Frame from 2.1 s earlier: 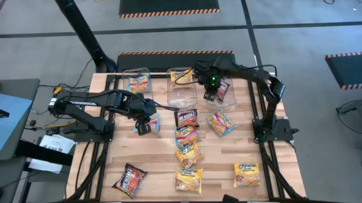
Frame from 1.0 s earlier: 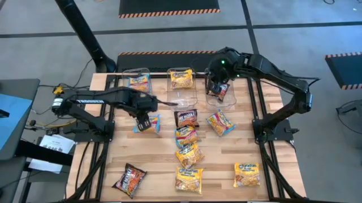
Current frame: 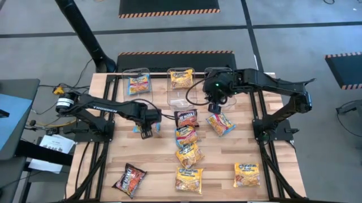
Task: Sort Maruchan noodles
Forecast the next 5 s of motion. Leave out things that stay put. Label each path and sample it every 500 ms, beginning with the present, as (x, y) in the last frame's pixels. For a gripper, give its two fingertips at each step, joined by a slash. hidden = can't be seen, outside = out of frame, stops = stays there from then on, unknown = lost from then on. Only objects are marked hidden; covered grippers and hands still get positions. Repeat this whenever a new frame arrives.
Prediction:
blue and pink noodle packet: (147, 124) (148, 125) (152, 126) (150, 116) (148, 104) (139, 86) (138, 87) (139, 90) stops
robot's left gripper: (148, 121)/(149, 126) (147, 125)/(148, 130) (149, 130)/(149, 130) (154, 127)/(154, 127) (148, 101)/(148, 101) (135, 83)/(135, 83) (137, 87)/(137, 87) (141, 88)/(141, 88) (142, 91)/(143, 93) (140, 89)/(142, 92) (142, 86)/(144, 89)

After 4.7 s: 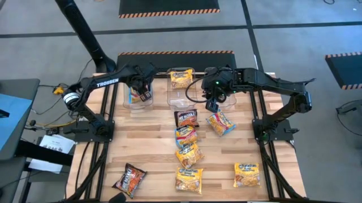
yellow Maruchan noodle packet: (189, 155) (189, 155) (189, 155) (189, 155) (189, 155) (189, 155) (189, 155) (189, 155) (188, 149) (184, 134) (179, 94)
robot's left gripper: (140, 87)/(142, 90) (142, 86)/(144, 89) (139, 92)/(141, 95) (140, 101)/(142, 105) (141, 109)/(143, 113) (142, 112)/(143, 116) stops
robot's right gripper: (202, 97)/(203, 93) (207, 103)/(208, 99) (207, 124)/(206, 116) (200, 148)/(197, 139) (195, 155)/(192, 147) (192, 159)/(189, 152) (193, 160)/(191, 153) (191, 156)/(191, 155) (190, 156)/(190, 156) (186, 132)/(186, 132) (179, 90)/(179, 90)

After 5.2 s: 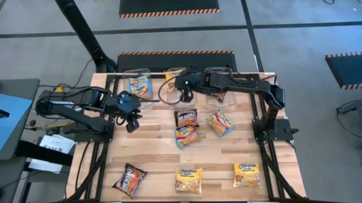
yellow Maruchan noodle packet: (178, 81) (179, 81) (181, 83) (181, 86) (181, 88) stops
robot's right gripper: (180, 81)/(180, 81) (182, 78)/(182, 78) (182, 80)/(182, 80) (183, 81)/(183, 80) (183, 84)/(184, 80) (179, 93)/(181, 89) (182, 94)/(184, 91) (183, 96)/(185, 93) (189, 97)/(191, 94) (193, 103)/(194, 99) (198, 113)/(198, 108)

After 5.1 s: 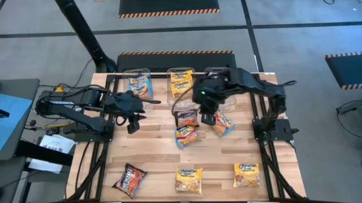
blue and pink noodle packet: (186, 136) (186, 136) (186, 136) (186, 136) (186, 136) (187, 136) (187, 137) (179, 134) (162, 121) (146, 99) (140, 93)
robot's left gripper: (146, 113)/(147, 117) (160, 117)/(160, 124) (176, 125)/(177, 132) (185, 131)/(186, 138) (186, 133)/(187, 139) (184, 136)/(185, 140) (183, 141)/(184, 143) (181, 142)/(181, 142) (164, 123)/(164, 123) (144, 95)/(144, 95) (138, 90)/(138, 90)
robot's right gripper: (200, 114)/(200, 109) (208, 125)/(208, 120) stops

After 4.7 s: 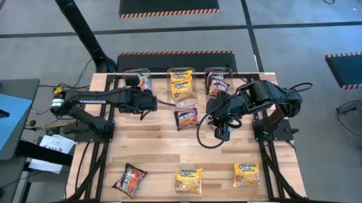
blue and pink noodle packet: (140, 90) (140, 94) (140, 96) (139, 98) stops
robot's left gripper: (140, 89)/(140, 89) (140, 93)/(140, 93) (141, 94)/(141, 94) (141, 96)/(141, 98) (140, 96)/(141, 101) (141, 93)/(143, 98) (149, 102)/(151, 108) (156, 109)/(157, 115) stops
robot's right gripper: (209, 125)/(209, 119) (209, 125)/(209, 119) (209, 125)/(209, 119) (209, 125)/(209, 119) (209, 125)/(209, 119) (213, 136)/(212, 130) (222, 152)/(222, 146) (237, 168)/(238, 162) (246, 181)/(248, 174) (248, 187)/(250, 181) (246, 181)/(248, 175)

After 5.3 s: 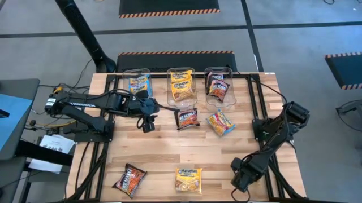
yellow Maruchan noodle packet: (247, 174) (243, 173) (228, 171) (229, 171) (229, 171) (227, 168) (215, 151) (204, 132) (194, 111) (184, 90) (181, 89)
robot's left gripper: (157, 109)/(158, 115) (157, 109)/(158, 115) (156, 109)/(158, 115) (156, 109)/(157, 115) (155, 109)/(156, 116) (155, 109)/(156, 116) (154, 109)/(156, 116) (146, 105)/(148, 111) (140, 102)/(142, 108) stops
robot's right gripper: (245, 177)/(247, 174) (242, 176)/(242, 175) (228, 169)/(228, 169) (229, 175)/(231, 169) (230, 177)/(234, 168) (229, 172)/(229, 172) (223, 159)/(223, 159) (203, 126)/(203, 126) (183, 95)/(183, 95) (182, 80)/(182, 80) (184, 87)/(184, 86)

